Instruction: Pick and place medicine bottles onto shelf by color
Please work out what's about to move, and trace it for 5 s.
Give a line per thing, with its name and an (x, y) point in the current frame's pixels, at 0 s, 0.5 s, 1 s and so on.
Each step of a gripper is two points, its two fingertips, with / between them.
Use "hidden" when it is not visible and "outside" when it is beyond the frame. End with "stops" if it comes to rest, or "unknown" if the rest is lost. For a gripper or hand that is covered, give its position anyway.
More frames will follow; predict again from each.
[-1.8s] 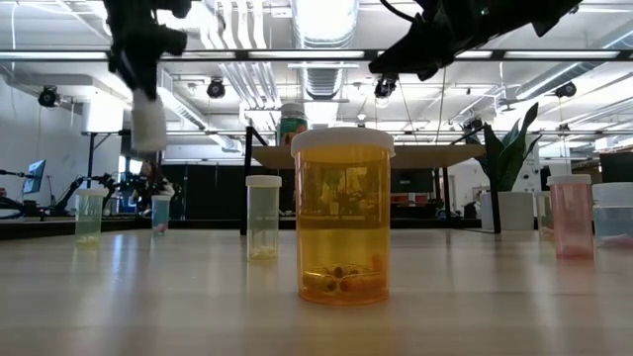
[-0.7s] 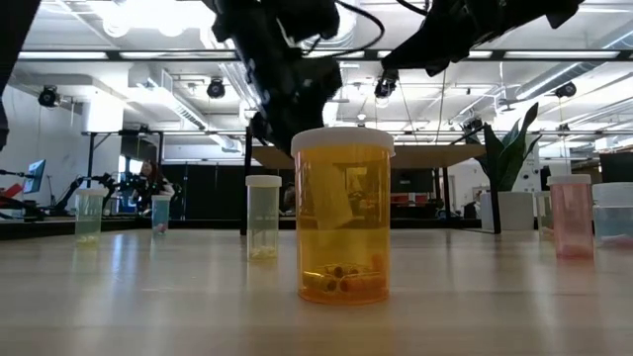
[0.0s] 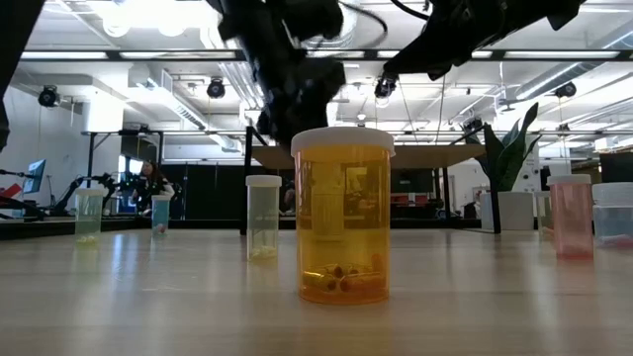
robot's left gripper: (314, 165)/(325, 157) (293, 74)/(295, 55) (244, 43)/(238, 26) (229, 40)/(223, 22) (230, 45)/(224, 27) (229, 45)/(223, 28) (229, 45)/(223, 28) (229, 46)/(223, 28) (229, 47)/(223, 30) (229, 49)/(223, 31) (230, 57)/(224, 40)
robot's right gripper: (385, 66)/(385, 67) (373, 70)/(374, 76) (328, 115)/(359, 130) (298, 154)/(337, 160) (312, 167)/(339, 169) (308, 154)/(343, 154) (323, 162)/(356, 165) (320, 147)/(349, 153) (314, 145)/(344, 154) (311, 160)/(342, 169) (309, 180)/(337, 185)

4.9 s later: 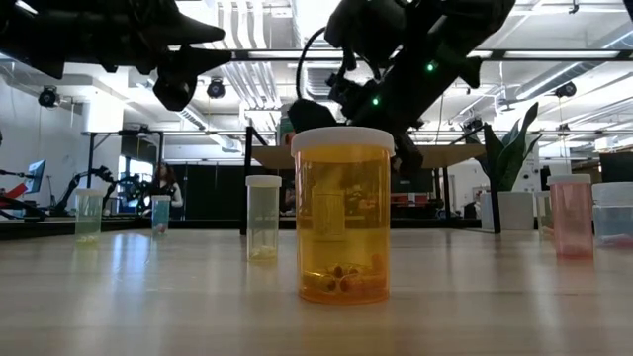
white medicine bottle: (327, 201) (306, 201) (291, 201) (303, 202) (312, 203) (312, 203) (312, 203) (312, 203) (315, 198) (332, 175) (349, 152)
robot's left gripper: (229, 54)/(223, 37) (231, 58)/(225, 42) (231, 59)/(225, 42) (232, 63)/(226, 47) (232, 65)/(227, 49) stops
robot's right gripper: (309, 181)/(340, 186) (291, 169)/(307, 172) (292, 176)/(290, 177) (308, 169)/(312, 171) (309, 125)/(334, 125) (311, 115)/(349, 121) (296, 140)/(336, 141) (293, 167)/(333, 168) (297, 176)/(319, 175) (323, 54)/(340, 59) (354, 96)/(366, 98)

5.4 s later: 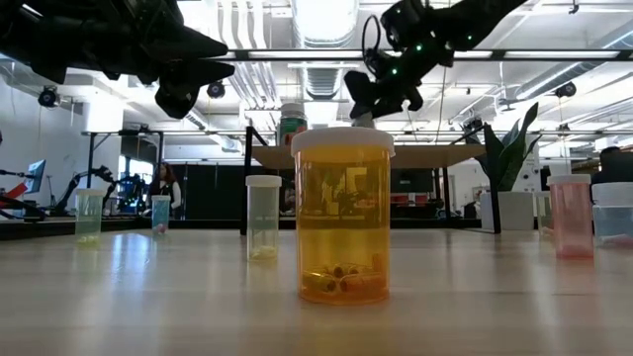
pink pill bottle: (572, 217) (572, 217) (572, 217) (572, 217) (572, 217) (572, 217) (572, 217) (572, 217) (572, 217) (570, 216) (551, 196)
robot's left gripper: (232, 68)/(226, 52) (232, 67)/(226, 51) (232, 68)/(226, 52) (231, 76)/(225, 61) (240, 75)/(235, 61) (238, 69)/(237, 68) stops
robot's right gripper: (357, 117)/(368, 118) (355, 120)/(369, 121) (360, 104)/(378, 103) (368, 68)/(373, 67) (377, 89)/(377, 88) (477, 60)/(475, 62) (595, 94)/(565, 108) (610, 128)/(567, 140) (598, 170)/(557, 171) (586, 187)/(552, 186) (574, 183)/(560, 183)

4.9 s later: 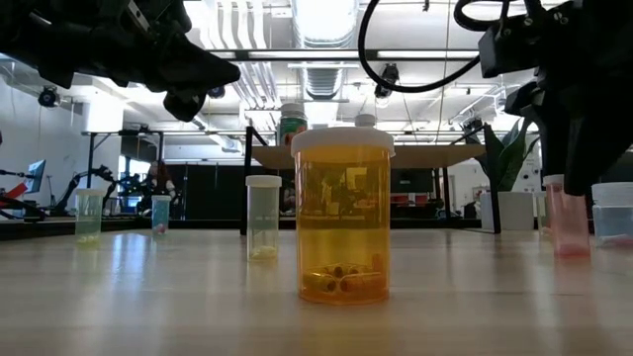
pink pill bottle: (568, 216) (483, 116) (399, 113) (397, 139) (397, 145) stops
robot's left gripper: (237, 74)/(237, 73) (237, 74)/(237, 73) (237, 74)/(237, 73) (238, 68)/(238, 67) (238, 68)/(238, 67) (237, 68)/(236, 67) (231, 55)/(230, 54) (225, 52)/(224, 51) (228, 50)/(227, 49) (225, 58)/(224, 57) (225, 58)/(224, 57)
robot's right gripper: (577, 186)/(561, 186) (476, 85)/(469, 90) (399, 106)/(403, 107) (398, 133)/(402, 133) (397, 135)/(402, 134) (395, 133)/(404, 132) (410, 90)/(416, 91) (395, 76)/(395, 76) (438, 60)/(438, 61) (534, 76)/(527, 86) outside/(618, 118)

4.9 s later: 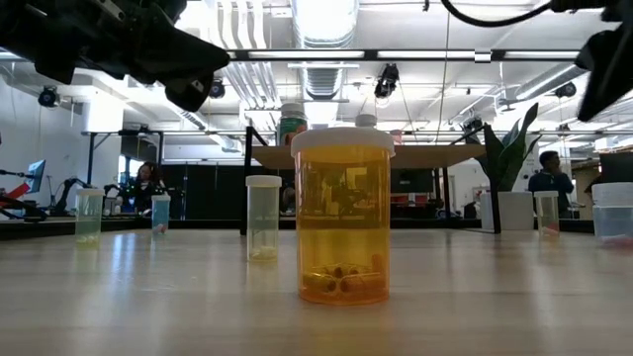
clear wide pill bottle: (617, 215) (617, 215) (614, 209) (563, 162) (420, 75) (424, 109) (428, 142) stops
robot's left gripper: (225, 58)/(224, 57) (224, 61)/(223, 60) (224, 60)/(223, 58) (224, 60)/(223, 58) (225, 54)/(224, 53) (226, 52)/(225, 51) (226, 51)/(225, 50) (231, 56)/(230, 55) (258, 23)/(256, 22) (257, 93)/(240, 79) (266, 137)/(238, 125)
robot's right gripper: (622, 90)/(596, 112) (629, 153)/(627, 157) outside (569, 133)/(565, 139) (408, 77)/(414, 80) (425, 127)/(431, 129) (426, 138)/(435, 139) (431, 109)/(442, 112) (420, 57)/(421, 58) (416, 31)/(416, 31) (417, 10)/(417, 10)

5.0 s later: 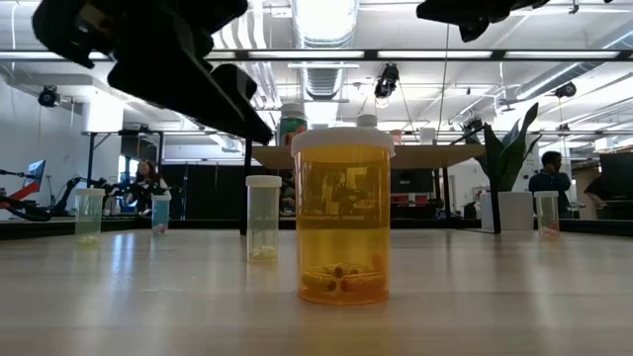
pale yellow pill bottle: (263, 219) (263, 219) (263, 219) (263, 219) (264, 216) (270, 190) (288, 119) (295, 115) (292, 134) stops
robot's left gripper: (266, 137)/(238, 125) (308, 97)/(246, 69) (308, 120)/(262, 112) (287, 163)/(255, 161) (276, 194)/(253, 197) (282, 161)/(271, 160) (292, 72)/(294, 67) (296, 109)/(300, 107) (290, 123)/(295, 122) stops

